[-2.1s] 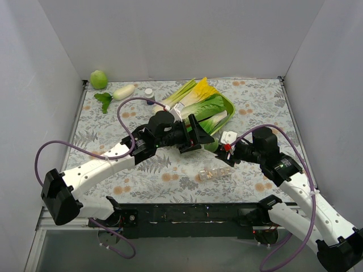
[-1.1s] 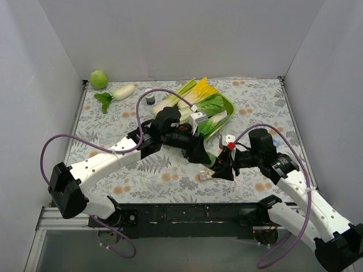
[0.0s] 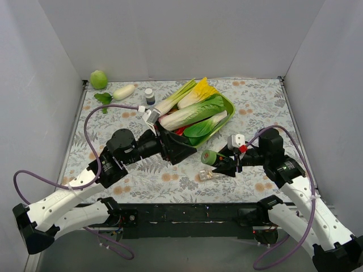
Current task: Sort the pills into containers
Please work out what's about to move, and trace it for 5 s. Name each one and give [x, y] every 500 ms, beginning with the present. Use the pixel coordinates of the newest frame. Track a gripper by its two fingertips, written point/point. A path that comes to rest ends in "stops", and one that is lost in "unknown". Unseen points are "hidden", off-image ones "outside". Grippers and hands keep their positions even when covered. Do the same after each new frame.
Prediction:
green pill bottle: [213, 159] [220, 146] [223, 141] [223, 140] [222, 140] [220, 146] [213, 164] [215, 157] [219, 147] stops
robot's left gripper: [186, 139]/[197, 148] [191, 141]/[198, 134] [200, 142]/[209, 131] [210, 140]/[218, 131] [213, 143]/[220, 134] [213, 144]/[218, 141] [206, 158]/[209, 170] [183, 137]/[193, 148] [194, 141]/[206, 133] [207, 144]/[219, 135] [214, 145]/[221, 141]
robot's right gripper: [212, 169]/[212, 156] [220, 150]/[224, 136] [224, 145]/[228, 132] [223, 145]/[227, 132] [222, 145]/[226, 132] [220, 150]/[223, 137] [207, 182]/[206, 173] [209, 170]/[210, 158] [218, 154]/[222, 141] stops

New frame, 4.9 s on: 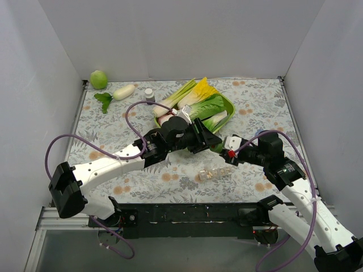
green pill bottle: [219, 148] [215, 161] [212, 168] [213, 167] [213, 166] [213, 165] [210, 166] [210, 166] [210, 166] [209, 167] [173, 159]
robot's left gripper: [214, 144]/[220, 140] [212, 154]/[217, 159] [199, 151]/[205, 171] [201, 145]/[216, 153] [203, 155]/[218, 160] [207, 159]/[214, 163] [197, 156]/[206, 173] [202, 163]/[210, 174] [204, 162]/[212, 173] [206, 162]/[210, 168] [167, 155]/[175, 155]
robot's right gripper: [219, 154]/[223, 142] [210, 172]/[211, 161] [208, 182]/[207, 172] [209, 179]/[209, 168] [209, 177]/[210, 166] [209, 175]/[210, 165] [208, 178]/[208, 168] [208, 178]/[208, 168] [209, 179]/[208, 168] [209, 180]/[208, 169] [212, 177]/[215, 157]

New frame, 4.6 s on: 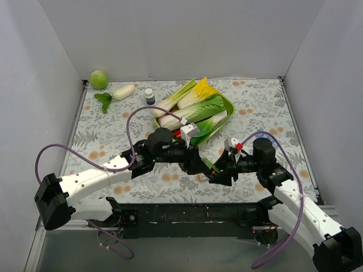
green pill bottle: [209, 167] [164, 157] [136, 147] [133, 145] stops
clear pill organizer: [215, 173] [215, 173] [215, 173] [214, 172] [214, 174] [214, 174] [214, 175] [212, 178] [211, 182] stops
robot's left gripper: [203, 162]/[208, 167] [156, 154]/[164, 153] [126, 144]/[135, 140] [123, 142]/[132, 138] [124, 141]/[133, 138] [124, 142]/[136, 138] [123, 139]/[141, 134] [170, 162]/[179, 176] [190, 175]/[193, 193] [198, 172]/[202, 192] [201, 171]/[207, 186]
robot's right gripper: [209, 180]/[208, 169] [215, 178]/[217, 157] [227, 184]/[223, 165] [224, 181]/[220, 165] [224, 181]/[219, 164] [223, 180]/[219, 166] [223, 179]/[220, 168] [222, 180]/[219, 171] [219, 186]/[215, 177] stops

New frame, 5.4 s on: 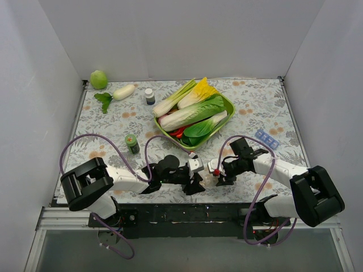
robot's left gripper: [203, 181]/[205, 189] [201, 187]/[204, 195] [198, 170]/[200, 174] [198, 167]/[199, 167] [202, 177]/[203, 177] [201, 175]/[202, 175] [202, 173]/[202, 174] [202, 177]/[203, 178] [203, 169]/[204, 170] [203, 178]/[203, 178] [200, 167]/[200, 167]

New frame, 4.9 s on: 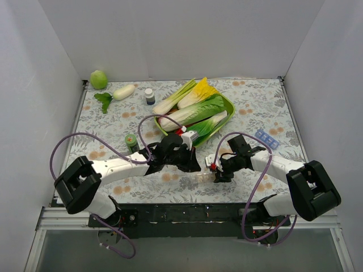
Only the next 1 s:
robot's left gripper: [200, 169]/[201, 169] [181, 147]/[196, 154] [158, 128]/[178, 135]
robot's right gripper: [214, 181]/[212, 173] [217, 178]/[215, 160] [232, 130]/[245, 113]

